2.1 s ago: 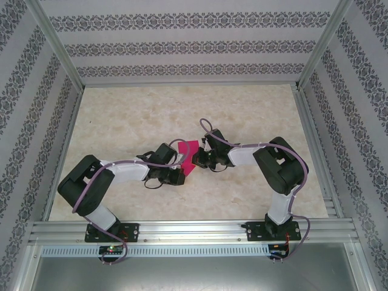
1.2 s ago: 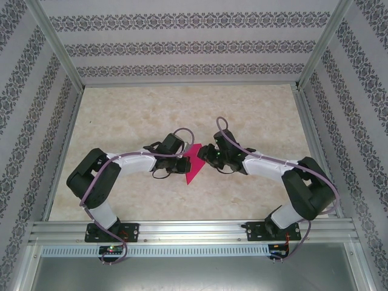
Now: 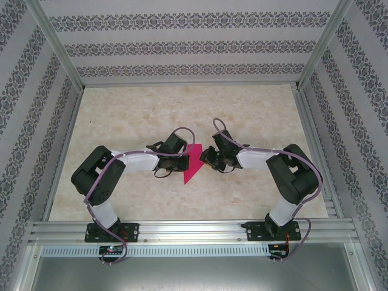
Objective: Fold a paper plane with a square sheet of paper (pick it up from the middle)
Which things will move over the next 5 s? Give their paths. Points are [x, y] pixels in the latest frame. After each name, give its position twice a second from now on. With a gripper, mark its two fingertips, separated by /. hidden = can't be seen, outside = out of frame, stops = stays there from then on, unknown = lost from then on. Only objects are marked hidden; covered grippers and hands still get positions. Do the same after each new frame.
folded pink paper: [193, 160] [193, 160] [193, 159] [193, 160] [193, 159] [195, 155] [198, 148] [200, 142] [202, 137] [199, 147] [199, 148]
robot's left gripper: [186, 167]/[186, 167] [186, 167]/[186, 167] [186, 167]/[186, 167] [186, 167]/[186, 167] [186, 167]/[186, 167] [176, 154]/[186, 154] [182, 154]/[192, 159] [179, 151]/[188, 156] [181, 146]/[191, 152] [187, 153]/[195, 158] [187, 155]/[193, 160]
robot's right gripper: [201, 160]/[205, 164] [200, 161]/[204, 163] [199, 161]/[202, 163] [200, 161]/[202, 163] [195, 160]/[197, 161] [199, 155]/[199, 155] [201, 148]/[201, 148] [202, 141]/[202, 141] [203, 136]/[203, 136] [199, 147]/[199, 147] [198, 148]/[198, 148]

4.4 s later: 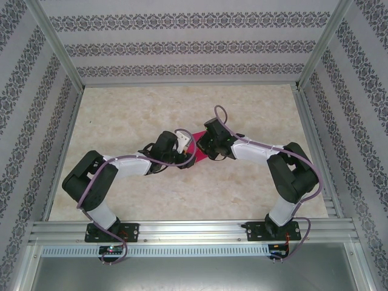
robot's left gripper: [186, 153]/[194, 158] [187, 155]/[194, 160] [189, 156]/[190, 157] [190, 159]/[190, 159] [191, 159]/[191, 159] [190, 160]/[190, 160] [190, 161]/[194, 161] [190, 159]/[193, 159] [185, 157]/[189, 157] [189, 161]/[192, 161] [190, 161]/[192, 161]
robot's right gripper: [198, 147]/[198, 147] [199, 148]/[199, 148] [198, 143]/[204, 152] [200, 146]/[207, 151] [194, 150]/[200, 154] [193, 153]/[200, 156] stops

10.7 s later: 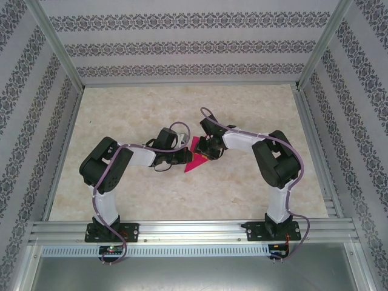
robot's right gripper: [197, 155]/[203, 158] [196, 145]/[202, 148] [197, 155]/[197, 155] [196, 156]/[196, 156] [202, 147]/[202, 148] [195, 149]/[195, 149] [200, 147]/[200, 147] [214, 132]/[214, 132] [196, 147]/[196, 147] [195, 151]/[195, 151] [195, 151]/[195, 151]

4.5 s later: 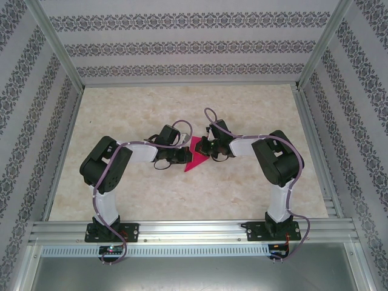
robot's left gripper: [192, 160]/[192, 160] [191, 160]/[195, 159] [191, 166]/[194, 165] [189, 169]/[192, 169] [185, 171]/[186, 171] [188, 158]/[190, 157] [188, 158]/[190, 158] [193, 159]/[194, 159] [190, 167]/[191, 167] [184, 176]/[185, 176] [192, 160]/[193, 160]

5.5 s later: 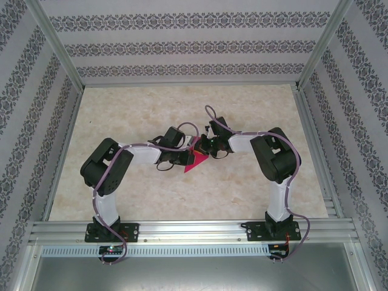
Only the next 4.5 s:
folded pink paper: [197, 152] [197, 151] [197, 151] [198, 152] [198, 152] [198, 152] [196, 148] [193, 134] [188, 123] [187, 123]
robot's left gripper: [193, 162]/[193, 162] [185, 173]/[185, 173] [186, 159]/[188, 159] [183, 157]/[187, 157] [184, 156]/[187, 156] [184, 157]/[187, 157] [179, 156]/[183, 155] [166, 143]/[179, 137] [177, 140]/[184, 132] [181, 133]/[183, 130]
robot's right gripper: [194, 152]/[194, 152] [195, 152]/[195, 152] [194, 149]/[196, 150] [199, 140]/[206, 144] [200, 146]/[205, 150] [194, 146]/[199, 149] [193, 150]/[194, 150] [189, 132]/[189, 132] [185, 120]/[186, 121] [185, 123]/[185, 123]

